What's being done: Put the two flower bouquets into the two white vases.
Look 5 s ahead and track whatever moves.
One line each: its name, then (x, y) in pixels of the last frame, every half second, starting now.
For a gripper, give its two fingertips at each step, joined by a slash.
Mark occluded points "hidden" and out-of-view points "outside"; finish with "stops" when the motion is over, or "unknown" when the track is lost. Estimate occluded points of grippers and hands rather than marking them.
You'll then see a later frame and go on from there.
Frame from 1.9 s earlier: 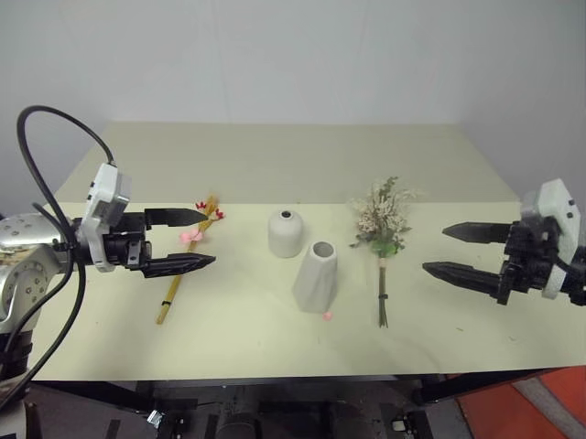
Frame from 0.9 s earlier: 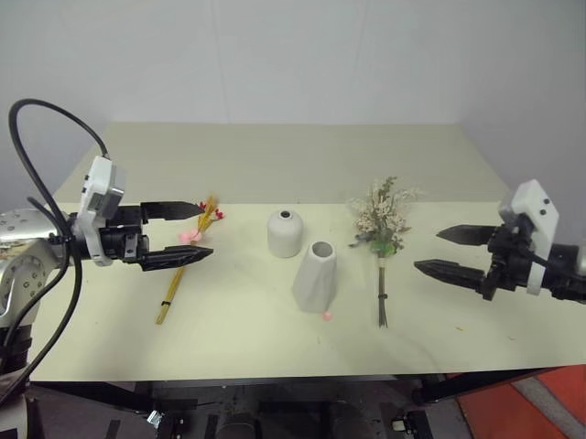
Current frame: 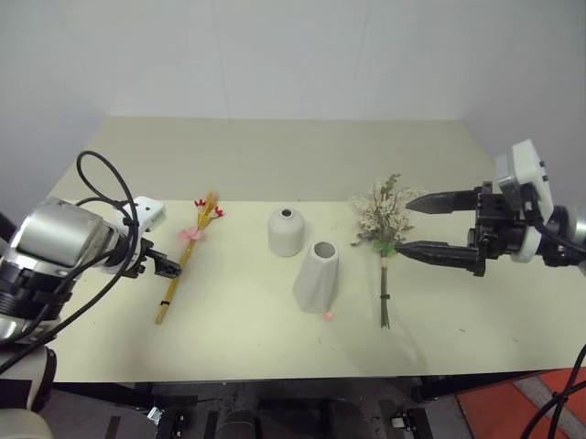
yellow wheat bouquet with red and pink flowers: (189, 253) (190, 251) (183, 127) (246, 56) (303, 68) (309, 88) (305, 94) (299, 86) stops
left gripper: (168, 256)/(181, 272) (175, 264)/(181, 272) (185, 176)/(186, 181) (254, 108)/(256, 112) (304, 123)/(307, 126) (305, 144)/(309, 148) (300, 151)/(304, 155) (296, 145)/(299, 148) stops
right gripper: (405, 206)/(395, 246) (404, 206)/(395, 248) (405, 209)/(393, 251) (419, 191)/(396, 223) (428, 191)/(399, 222) stops

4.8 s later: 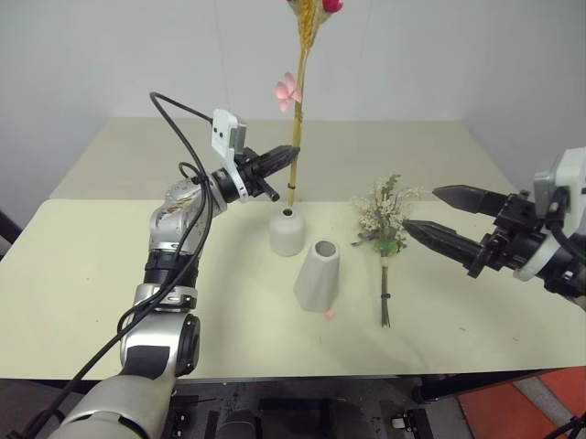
yellow wheat bouquet with red and pink flowers: (300, 86) (299, 91) (299, 96) (299, 102) (300, 111) (301, 118) (301, 124) (300, 139) (296, 154) stops
left gripper: (297, 145)/(300, 149) (295, 149)/(299, 153) (295, 153)/(299, 156) (295, 157)/(299, 160) (294, 163)/(298, 166) (295, 169)/(299, 172) (294, 174)/(298, 177) (291, 182)/(296, 186) (261, 186)/(278, 198) (223, 203)/(231, 238) (223, 209)/(228, 248)
right gripper: (432, 191)/(402, 222) (432, 191)/(402, 222) (431, 191)/(402, 222) (431, 192)/(401, 222) (431, 195)/(399, 225) (431, 197)/(399, 226) (432, 196)/(400, 225) (432, 196)/(400, 225) (429, 200)/(397, 228) (406, 232)/(378, 254) (397, 254)/(369, 267)

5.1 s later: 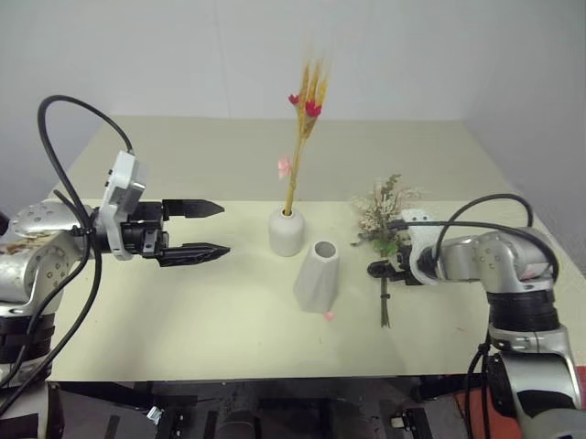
white dried flower bouquet with green leaves: (385, 239) (392, 181) (443, 80) (355, 82) (333, 99) (320, 116) (312, 132) (307, 145) (304, 162) (301, 179) (308, 182)
left gripper: (224, 209)/(230, 249) (224, 214)/(230, 254) (218, 219)/(220, 256) (222, 224)/(221, 261) stops
right gripper: (396, 257)/(368, 269) (393, 215)/(380, 220) (415, 118)/(408, 120) (339, 129)/(328, 134) (322, 151)/(313, 155) (316, 175)/(303, 182) (317, 200)/(296, 212) (322, 213)/(297, 230) (326, 209)/(305, 224) (331, 206)/(312, 219) (374, 219)/(358, 237)

